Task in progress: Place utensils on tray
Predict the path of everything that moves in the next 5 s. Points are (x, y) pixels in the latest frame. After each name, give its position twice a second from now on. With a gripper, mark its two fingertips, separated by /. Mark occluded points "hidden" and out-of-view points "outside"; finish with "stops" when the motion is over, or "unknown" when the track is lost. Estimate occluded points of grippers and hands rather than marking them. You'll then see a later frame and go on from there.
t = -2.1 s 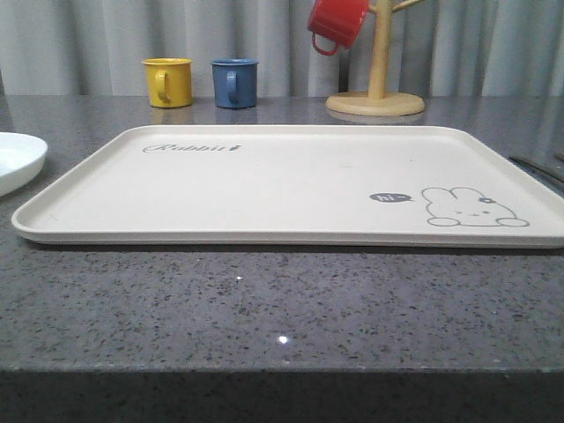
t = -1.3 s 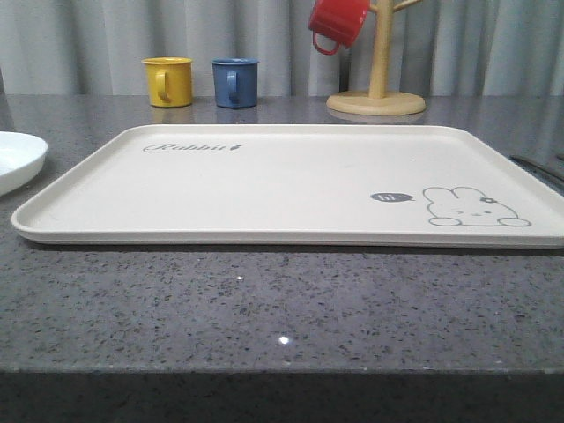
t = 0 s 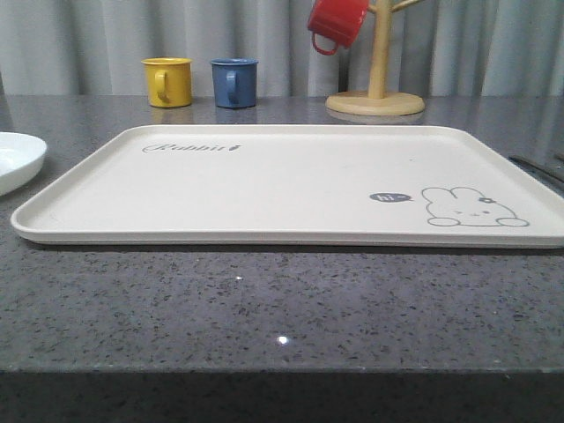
white plate: (18, 162) (18, 162) (18, 162) (18, 162) (29, 124) (146, 148) (211, 167) (200, 177) stops
robot's left gripper: outside outside outside outside outside (85, 57)/(86, 57) (128, 138)/(129, 138) (108, 131)/(138, 124) outside outside outside

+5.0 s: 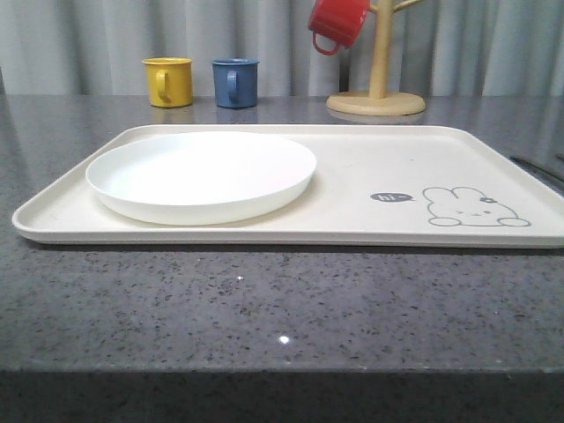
metal fork: (541, 170) (541, 170) (541, 170) (529, 168) (471, 159) (412, 149) (377, 170) (365, 179) (354, 189) stops
robot's right gripper: outside outside outside outside outside (423, 115)/(431, 117) (365, 173)/(373, 175) (350, 162)/(380, 172) (491, 63)/(531, 61) outside outside

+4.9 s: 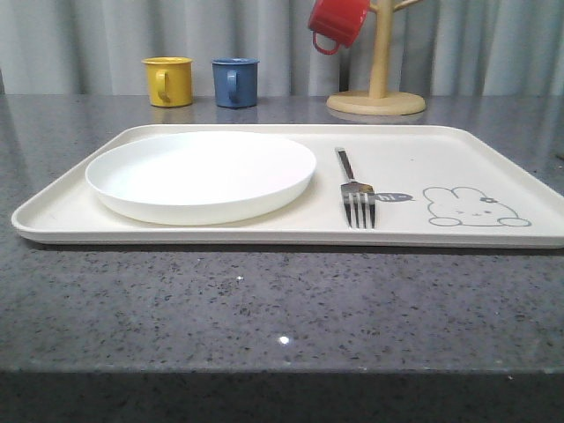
pair of metal chopsticks: (560, 158) (560, 158) (559, 153) (539, 134) (455, 136) (415, 180) (414, 188) stops
robot's right gripper: outside outside outside outside (451, 128)/(470, 133) (414, 174)/(431, 180) (409, 158)/(441, 171) outside outside outside outside

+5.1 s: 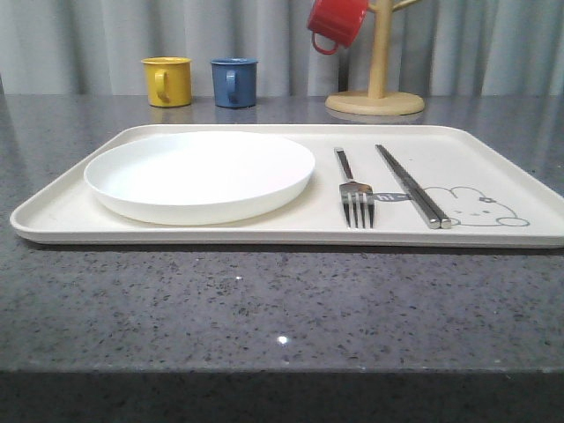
metal spoon: hidden (545, 77) (511, 147) (495, 188) (493, 193) stops
robot's right gripper: outside outside (494, 133)/(503, 136) (476, 173)/(498, 180) (507, 78)/(546, 88) outside outside outside outside outside outside

